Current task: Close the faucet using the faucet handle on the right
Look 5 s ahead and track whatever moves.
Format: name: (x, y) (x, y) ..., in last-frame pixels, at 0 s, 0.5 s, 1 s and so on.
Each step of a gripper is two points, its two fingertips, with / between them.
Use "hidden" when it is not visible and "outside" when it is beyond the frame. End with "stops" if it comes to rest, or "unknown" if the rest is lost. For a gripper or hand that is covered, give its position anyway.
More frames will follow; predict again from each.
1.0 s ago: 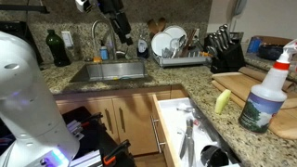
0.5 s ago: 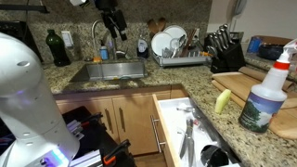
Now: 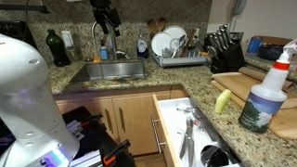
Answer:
gripper: (118, 35)/(107, 33) (123, 39)/(110, 36) (123, 45)/(110, 42) (131, 46)/(118, 46) (135, 43)/(123, 45) (132, 48)/(122, 50) (135, 48)/(124, 49) (136, 51)/(127, 52) (135, 51)/(126, 52) (135, 46)/(126, 46) (135, 47)/(127, 47)

